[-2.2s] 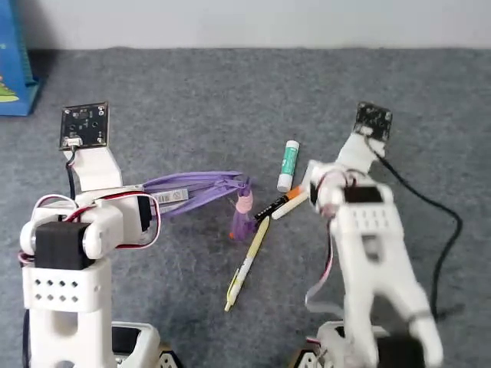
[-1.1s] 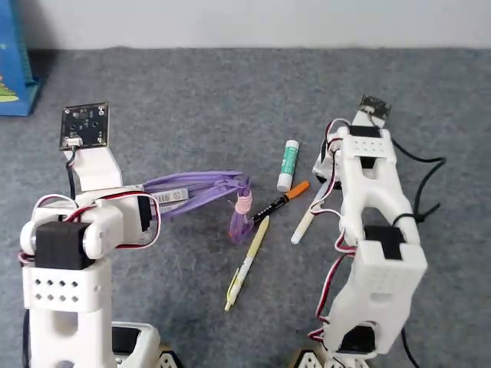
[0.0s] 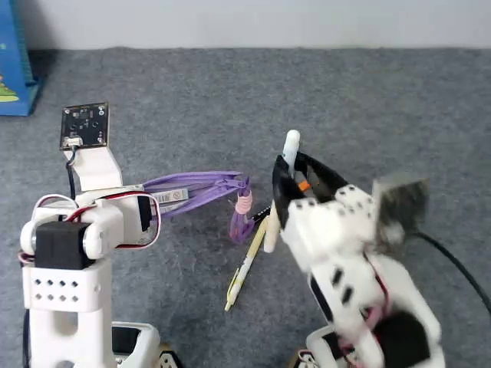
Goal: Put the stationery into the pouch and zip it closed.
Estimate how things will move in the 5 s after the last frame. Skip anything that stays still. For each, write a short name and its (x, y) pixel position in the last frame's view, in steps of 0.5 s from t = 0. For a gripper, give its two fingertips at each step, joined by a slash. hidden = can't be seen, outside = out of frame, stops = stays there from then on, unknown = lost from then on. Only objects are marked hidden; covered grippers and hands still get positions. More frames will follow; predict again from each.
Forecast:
cream highlighter with pale cap: (281, 192) (238, 186) (206, 161) (175, 193) (169, 204) stops
black and orange marker: (270, 209) (270, 209) (270, 209) (270, 209) (270, 209) (270, 209) (271, 208) (278, 200) (276, 200) (276, 200) (288, 206)
green and white glue stick: (288, 166) (288, 166) (288, 166) (288, 166) (288, 166) (288, 166) (287, 166) (282, 164) stops
right gripper: (279, 156)/(297, 153) (239, 166)/(265, 157) (201, 142)/(222, 131) (190, 159)/(215, 137) (264, 142)/(281, 134) (306, 156)/(318, 158) (299, 177)/(315, 181) (296, 172)/(315, 180) (292, 170)/(310, 179) (292, 172)/(304, 178) (305, 171)/(315, 176)

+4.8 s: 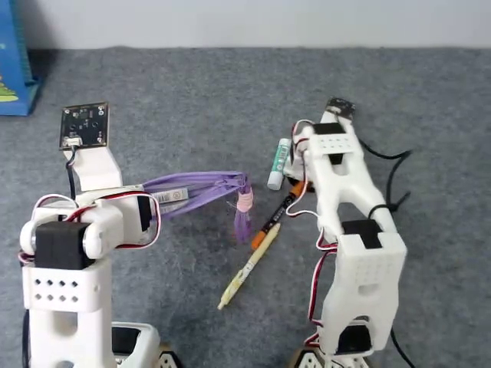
black and orange marker: (282, 210) (298, 201) (279, 214) (249, 205) (218, 197) (188, 189) (173, 197) (164, 202) stops
yellow pen: (249, 266) (246, 264) (246, 264) (246, 264) (246, 264) (246, 264) (246, 264) (246, 264) (249, 264) (262, 266) (275, 268)
right gripper: (298, 179)/(308, 184) (316, 159)/(327, 165) (292, 164)/(310, 161) (260, 165)/(279, 156) (228, 166)/(249, 151) (196, 167)/(219, 146) (238, 193)/(255, 186) (265, 212)/(280, 215) (274, 219)/(288, 226) (283, 223)/(295, 229) (293, 227)/(303, 232)

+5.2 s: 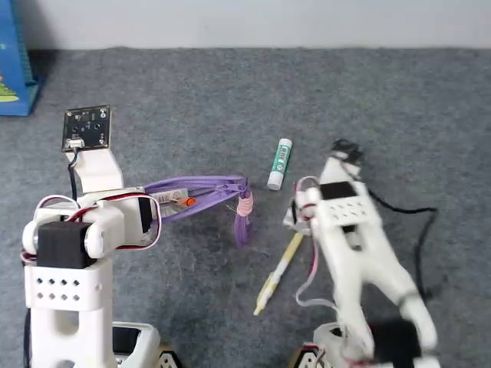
black and orange marker: (164, 202) (164, 202) (164, 202) (164, 201) (164, 200) (173, 196) (179, 194) stops
yellow pen: (281, 268) (282, 251) (262, 212) (231, 183) (191, 182) (176, 194) (174, 201) stops
green and white glue stick: (280, 164) (280, 164) (280, 164) (280, 164) (280, 164) (280, 164) (280, 164) (280, 164) (281, 166) (283, 168) (284, 178)
right gripper: (297, 228)/(305, 233) (296, 207)/(308, 208) (281, 172)/(299, 165) (252, 155)/(273, 144) (204, 155)/(221, 149) (205, 171)/(215, 165) (262, 163)/(267, 159) (286, 153)/(298, 152) (280, 153)/(297, 155) (281, 152)/(297, 155) (281, 158)/(297, 160)

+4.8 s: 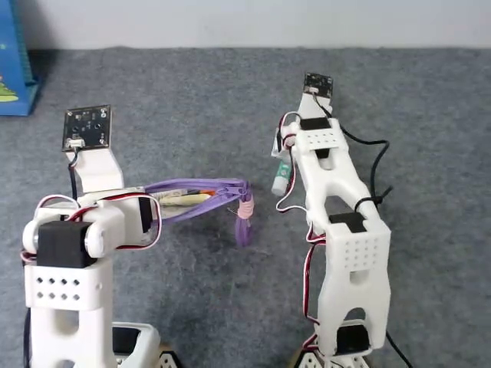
green and white glue stick: (285, 169) (284, 191) (282, 212) (270, 226) (222, 205) (191, 178) (182, 184) (168, 196) (158, 197) stops
right gripper: (282, 151)/(298, 155) (278, 168)/(297, 169) (274, 184)/(297, 182) (259, 196)/(285, 190) (211, 186)/(239, 170) (178, 166)/(202, 148) (166, 169)/(186, 150) (207, 181)/(228, 161) (249, 198)/(271, 187) (257, 208)/(278, 202) (255, 208)/(274, 202)

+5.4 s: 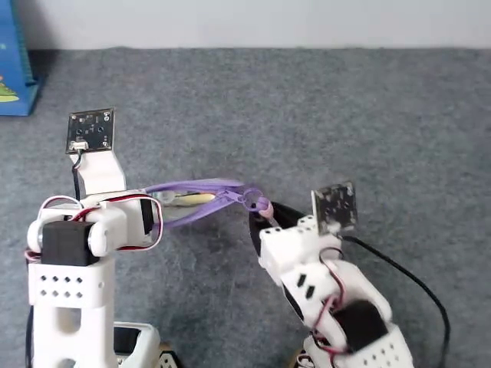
purple mesh zipper pouch: (189, 202) (213, 199) (238, 197) (236, 190) (231, 186) (231, 188) (232, 195) (233, 197) (252, 198) (267, 194) (250, 179)
cream highlighter with pale cap: (171, 212) hidden hidden hidden hidden hidden (215, 213) (215, 213) (233, 206) (248, 196) (234, 183)
black and orange marker: (180, 195) (207, 197) (234, 199) (230, 197) (224, 195) (225, 196) (228, 199) (229, 200) (249, 195) (264, 189) (245, 177)
yellow pen: (179, 201) (203, 200) (228, 202) (224, 204) (219, 204) (219, 205) (222, 207) (223, 206) (244, 200) (260, 192) (242, 180)
green and white glue stick: (158, 197) (188, 190) (216, 183) hidden hidden hidden hidden hidden hidden (250, 182) (241, 171)
left gripper: (132, 198)/(137, 202) (160, 177)/(182, 185) (191, 161)/(239, 177) (202, 163)/(234, 176) (203, 165)/(219, 174) (203, 168)/(219, 176) (204, 174)/(219, 181) (205, 174)/(221, 182) (223, 167)/(249, 183) (234, 158)/(266, 179) (207, 152)/(228, 165)
right gripper: (253, 208)/(270, 202) (263, 227)/(280, 225) (269, 232)/(286, 231) (283, 227)/(305, 224) (281, 217)/(308, 208) (270, 202)/(299, 190) (269, 192)/(295, 185) (280, 208)/(296, 208) (283, 222)/(299, 221) (285, 228)/(302, 228) (294, 225)/(314, 223)

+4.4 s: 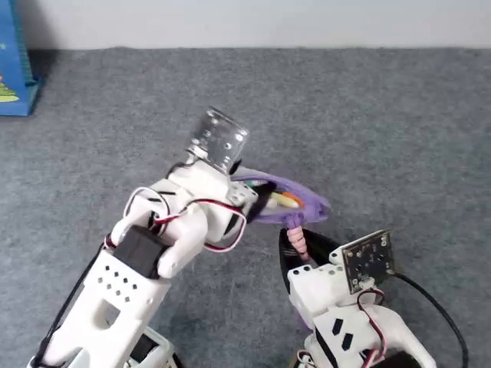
purple mesh zipper pouch: (272, 198) (251, 180) (248, 172) (237, 190) (237, 191) (238, 192) (247, 189) (271, 183) (289, 188) (305, 198) (320, 208)
cream highlighter with pale cap: (252, 199) (234, 184) (233, 179) (221, 202) (221, 203) (222, 205) (229, 198) (252, 190) (270, 193) hidden hidden
black and orange marker: (269, 191) (245, 179) (245, 169) (237, 192) (237, 193) (238, 195) (245, 191) (262, 192) (273, 189) hidden hidden
yellow pen: (265, 195) (242, 181) (242, 174) (232, 197) (232, 198) (232, 199) (240, 195) (257, 192) (271, 192) hidden hidden
green and white glue stick: (252, 185) (242, 172) (236, 165) (224, 187) (224, 188) (226, 189) (231, 182) (250, 169) (269, 167) hidden hidden
left gripper: (241, 160)/(275, 184) (207, 149)/(231, 163) (207, 163)/(217, 171) (195, 176)/(205, 182) (195, 176)/(205, 182) (196, 177)/(206, 183) (202, 163)/(221, 175) (226, 134)/(272, 158) (248, 141)/(293, 172) (220, 161)/(271, 197) (191, 181)/(248, 222)
right gripper: (283, 229)/(300, 228) (294, 225)/(311, 224) (295, 228)/(323, 219) (285, 202)/(312, 194) (280, 200)/(301, 199) (288, 205)/(307, 201) (297, 207)/(316, 202) (281, 231)/(301, 225) (281, 231)/(303, 227) (293, 210)/(317, 209) (306, 190)/(332, 192)

